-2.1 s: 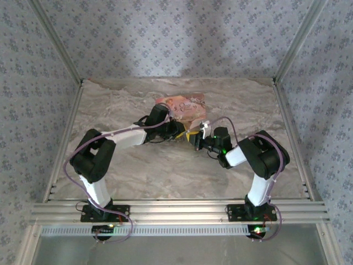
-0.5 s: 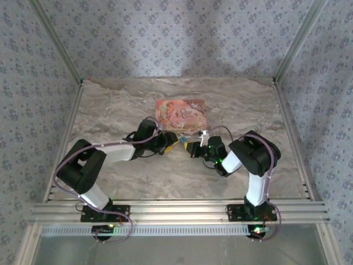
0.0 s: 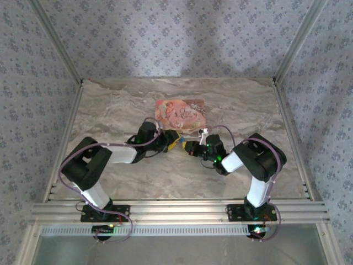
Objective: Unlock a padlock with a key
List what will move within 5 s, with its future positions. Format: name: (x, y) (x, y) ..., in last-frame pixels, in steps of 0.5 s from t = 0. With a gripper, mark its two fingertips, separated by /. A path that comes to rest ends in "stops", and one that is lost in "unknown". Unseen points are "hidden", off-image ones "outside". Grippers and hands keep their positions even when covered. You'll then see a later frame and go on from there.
robot's left gripper: (175, 140)/(179, 134) (179, 138)/(183, 133) (179, 138)/(183, 133) (179, 137)/(183, 132) (181, 134)/(182, 133) stops
robot's right gripper: (183, 143)/(183, 143) (183, 142)/(183, 142) (183, 142)/(183, 142) (183, 141)/(183, 141) (183, 140)/(183, 140) (185, 138)/(188, 140) (191, 132)/(201, 129) (188, 144)/(195, 132) (187, 147)/(190, 138) (185, 141)/(187, 136) (185, 138)/(186, 136)

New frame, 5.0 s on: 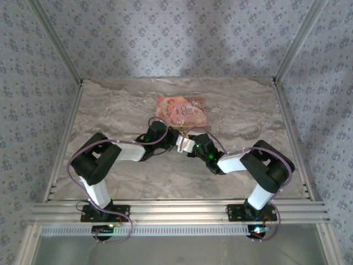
robot's left gripper: (182, 133)/(182, 133) (182, 133)/(182, 132) (181, 132)/(181, 132) (181, 132)/(181, 131) (181, 132)/(181, 131) (175, 144)/(178, 140) (157, 136)/(163, 128) (136, 125)/(146, 117) (144, 117)/(156, 111) (151, 119)/(163, 113) (153, 126)/(163, 120)
robot's right gripper: (185, 138)/(186, 136) (185, 137)/(185, 137) (184, 136)/(185, 136) (184, 136)/(184, 136) (184, 136)/(184, 136) (187, 135)/(187, 135) (187, 135)/(188, 135) (187, 136)/(187, 136) (190, 138)/(192, 139) (192, 135)/(199, 137) (189, 133)/(195, 134)

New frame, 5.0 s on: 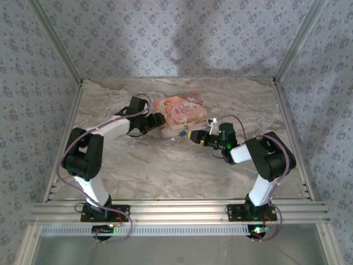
small blue padlock: (183, 132) (182, 134) (182, 135) (182, 136) (182, 136) (182, 137) (183, 138) (183, 138) (186, 138) (189, 136) (190, 133)
small silver key: (181, 137) (181, 138) (180, 139) (180, 140) (180, 140) (181, 141) (181, 142) (182, 142) (185, 142) (188, 140) (189, 137)
robot's left gripper: (153, 126)/(163, 120) (153, 130)/(163, 124) (153, 130)/(163, 124) (153, 130)/(163, 124) (153, 130)/(163, 124) (153, 130)/(163, 124) (152, 130)/(163, 124) (152, 130)/(162, 124) (153, 135)/(163, 128) stops
robot's right gripper: (189, 133)/(195, 134) (186, 131)/(192, 131) (183, 132)/(189, 131) (182, 132)/(186, 131) (182, 132)/(185, 131) (182, 134)/(185, 132) (184, 134)/(185, 134) (185, 134)/(185, 134) (189, 133)/(189, 133) (191, 131)/(192, 131) (192, 129)/(192, 129)

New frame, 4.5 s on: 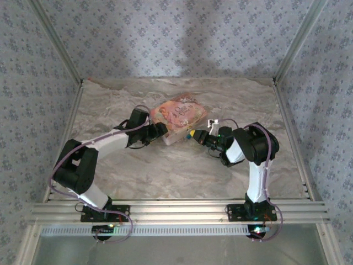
small blue padlock: (189, 136) (190, 133) (192, 130) (196, 128) (203, 126) (204, 141) (203, 160) (201, 167) stops
small silver key: (188, 140) (189, 137) (190, 135) (194, 132) (202, 131) (203, 146) (203, 166) (201, 172) stops
robot's left gripper: (155, 136)/(165, 129) (155, 136)/(165, 129) (155, 136)/(165, 129) (151, 137)/(162, 130) (131, 131)/(146, 121) (119, 129)/(134, 120) (116, 131)/(132, 122) (116, 131)/(132, 122) (115, 130)/(131, 121) (102, 118)/(120, 110) (94, 124)/(115, 119)
robot's right gripper: (191, 131)/(192, 131) (192, 129)/(192, 129) (194, 127)/(194, 127) (199, 123)/(200, 124) (207, 120)/(207, 121) (203, 133)/(204, 133) (202, 159)/(203, 159) (200, 162)/(200, 162) (200, 154)/(204, 154) (222, 124)/(235, 125) (238, 124)/(259, 126)

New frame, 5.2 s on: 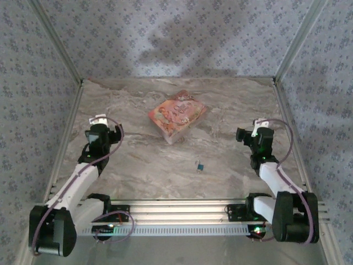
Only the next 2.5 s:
robot's left gripper: (93, 128)/(114, 124) (91, 132)/(111, 127) (94, 134)/(114, 130) (101, 128)/(121, 128) (102, 127)/(120, 126) (99, 125)/(117, 123)
robot's right gripper: (242, 127)/(263, 130) (237, 128)/(256, 129) (235, 124)/(253, 125) stops

